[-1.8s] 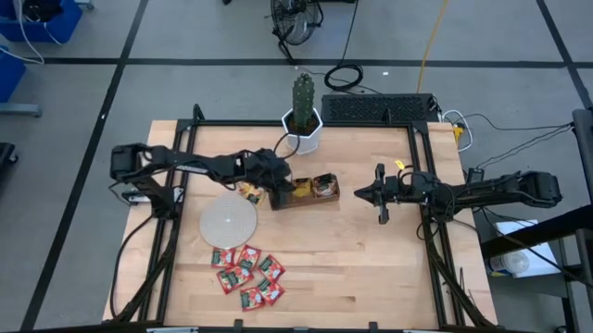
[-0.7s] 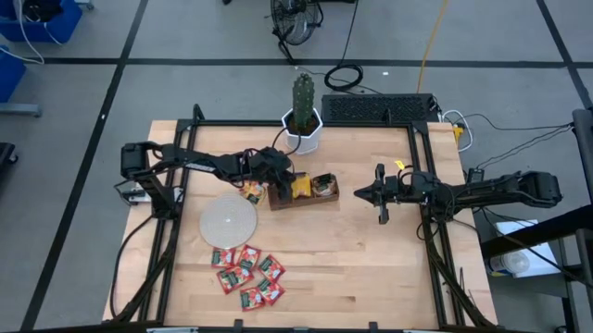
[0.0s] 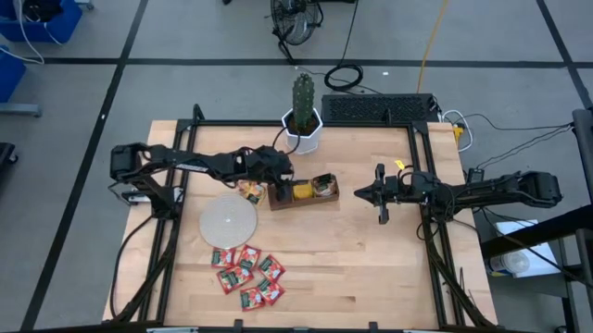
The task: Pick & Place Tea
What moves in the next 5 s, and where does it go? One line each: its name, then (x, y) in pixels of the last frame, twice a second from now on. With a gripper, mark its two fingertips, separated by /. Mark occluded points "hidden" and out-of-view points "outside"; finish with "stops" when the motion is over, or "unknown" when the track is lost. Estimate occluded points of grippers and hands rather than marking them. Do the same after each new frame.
wooden tea box: (304, 192) (304, 192) (305, 193) (299, 187) (295, 183) (292, 182) (293, 182) (292, 183) (292, 187) stops
robot's left gripper: (296, 173)/(300, 183) (303, 190)/(303, 190) (306, 200)/(306, 200) (301, 190)/(301, 190) (296, 184)/(297, 184) (292, 178)/(292, 178) (294, 179)/(294, 179) (295, 183)/(295, 183) (302, 200)/(302, 200) (295, 194)/(295, 194) (294, 193)/(294, 194)

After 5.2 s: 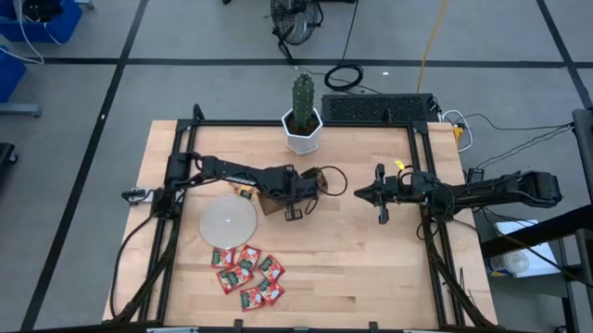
yellow tea bag: (246, 190) (246, 190) hidden hidden hidden (251, 182) (252, 178) (255, 176) (269, 179) (283, 181) (287, 181)
robot's left gripper: (296, 192)/(296, 192) (277, 172)/(277, 173) (235, 175)/(241, 186) (234, 183)/(237, 197) (242, 181)/(242, 194) (244, 177)/(245, 189) (250, 181)/(250, 184) (252, 180)/(252, 180) (256, 164)/(256, 164) (285, 187)/(285, 187) (281, 189)/(281, 189)

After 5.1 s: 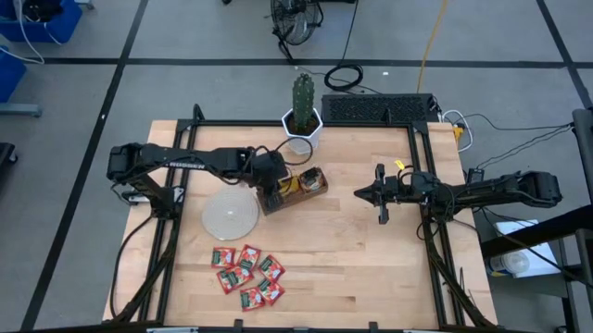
robot's left gripper: (282, 188)/(282, 188) (281, 181)/(281, 181) (281, 187)/(281, 187) (282, 186)/(282, 186) (281, 184)/(282, 185) (278, 177)/(281, 185) (241, 168)/(245, 179) (234, 175)/(236, 185) (238, 171)/(239, 182) (243, 172)/(245, 182) (245, 172)/(248, 182)

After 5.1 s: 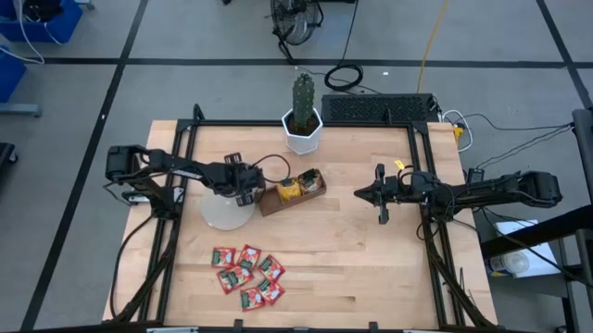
yellow tea bag with green label: hidden hidden hidden (261, 162) (284, 171) (292, 182) (291, 183) (292, 185) (294, 186) (298, 189) (298, 190)
robot's left gripper: (245, 172)/(248, 182) (245, 175)/(247, 183) (247, 178)/(247, 178) (258, 164)/(258, 164) (291, 186)/(291, 186) (295, 192)/(295, 192) (296, 193)/(297, 194) (295, 190)/(300, 197) (296, 186)/(302, 197) (292, 178)/(297, 189) (291, 191)/(293, 198)

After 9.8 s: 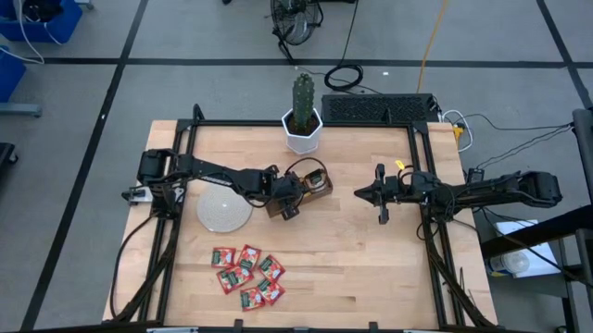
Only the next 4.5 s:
robot's left gripper: (290, 189)/(293, 195) (291, 184)/(294, 191) (287, 172)/(290, 179) (276, 214)/(276, 222) (263, 220)/(262, 228) (258, 215)/(258, 222) (241, 234)/(243, 243) (242, 238)/(252, 254) (241, 253)/(257, 263) (241, 259)/(256, 268)

